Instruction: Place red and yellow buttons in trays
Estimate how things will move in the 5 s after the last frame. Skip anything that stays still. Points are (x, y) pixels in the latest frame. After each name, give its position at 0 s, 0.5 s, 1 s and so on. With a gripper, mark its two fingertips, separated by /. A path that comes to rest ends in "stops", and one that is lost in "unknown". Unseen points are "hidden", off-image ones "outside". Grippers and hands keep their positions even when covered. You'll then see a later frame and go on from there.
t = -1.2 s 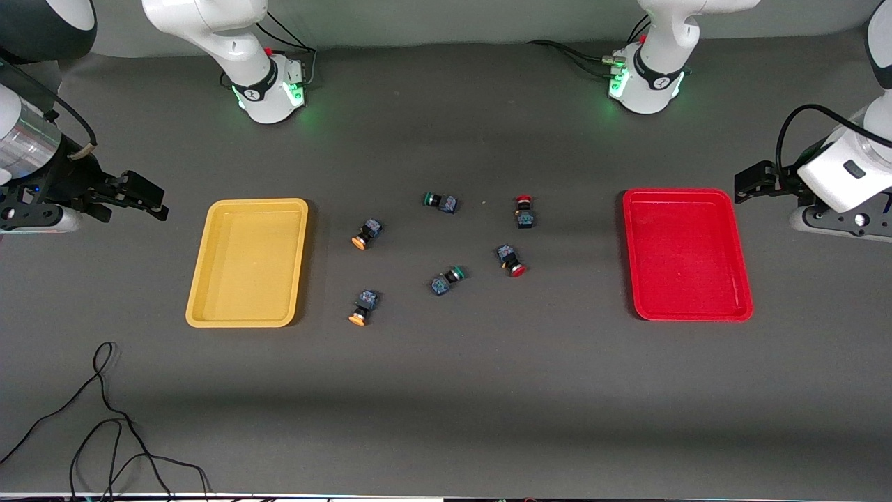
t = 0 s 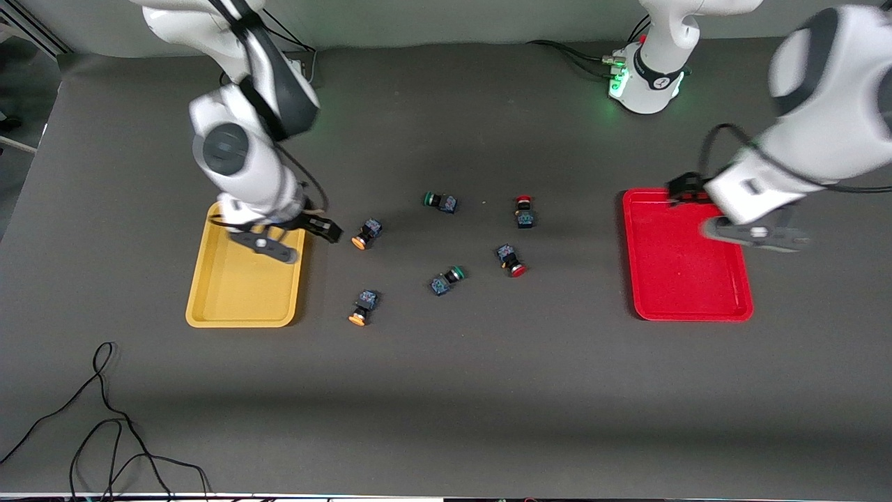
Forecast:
yellow button: (367, 234) (367, 234) (367, 234) (362, 237) (330, 238) (280, 238) (261, 239) hidden hidden hidden (261, 240)
red button: (524, 212) (524, 212) (524, 212) hidden hidden hidden (700, 229) (674, 243) (658, 252) stops
robot's left gripper: (673, 204)/(726, 213) (528, 184)/(573, 187) (505, 186)/(544, 189) (505, 210)/(540, 212) (515, 216)/(531, 216) (533, 222)/(551, 220) (654, 225)/(674, 222) (667, 245)/(684, 243) (653, 255)/(679, 253) (683, 249)/(727, 246) (578, 245)/(621, 238)
robot's right gripper: (295, 224)/(331, 239) (338, 227)/(368, 243) (355, 224)/(383, 240) (362, 232)/(375, 240) (300, 228)/(313, 238) (252, 226)/(263, 237) (242, 228)/(265, 252) (287, 257)/(319, 277) (332, 292)/(364, 308) (348, 298)/(378, 314) (359, 302)/(372, 310)

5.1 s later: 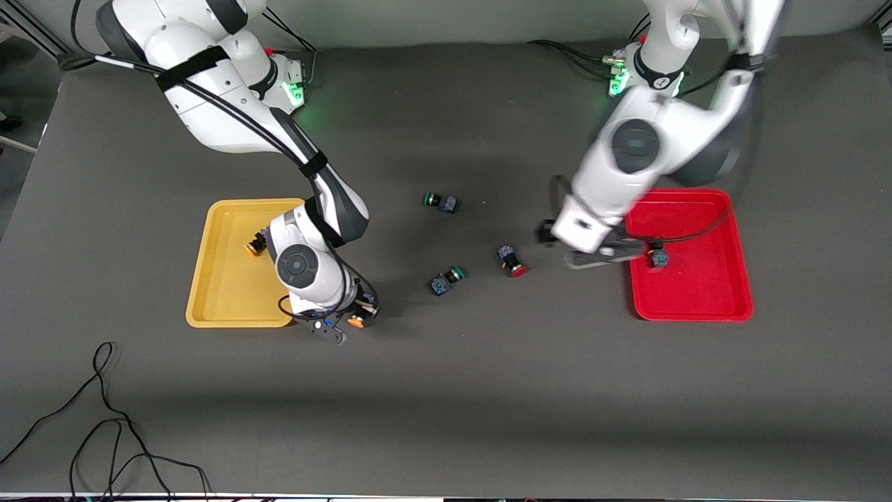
yellow button: (362, 310) (289, 289) (249, 278) (243, 284) stops
red button: (510, 261) hidden hidden hidden hidden hidden hidden hidden (695, 257) stops
robot's left gripper: (547, 243)/(589, 235) (498, 263)/(532, 247) (495, 268)/(524, 253) (499, 264)/(512, 256) (539, 258)/(558, 254) (677, 245)/(698, 245) (700, 251)/(718, 251) (700, 250)/(738, 252) (760, 225)/(812, 229) (734, 210)/(791, 215) (737, 202)/(797, 207)
robot's right gripper: (356, 304)/(369, 311) (278, 290)/(291, 300) (241, 270)/(252, 280) (230, 273)/(241, 286) (216, 272)/(239, 296) (167, 264)/(199, 279) (106, 224)/(153, 229) (95, 189)/(145, 187) (108, 196)/(156, 194) (109, 199)/(157, 197) (104, 189)/(153, 187)

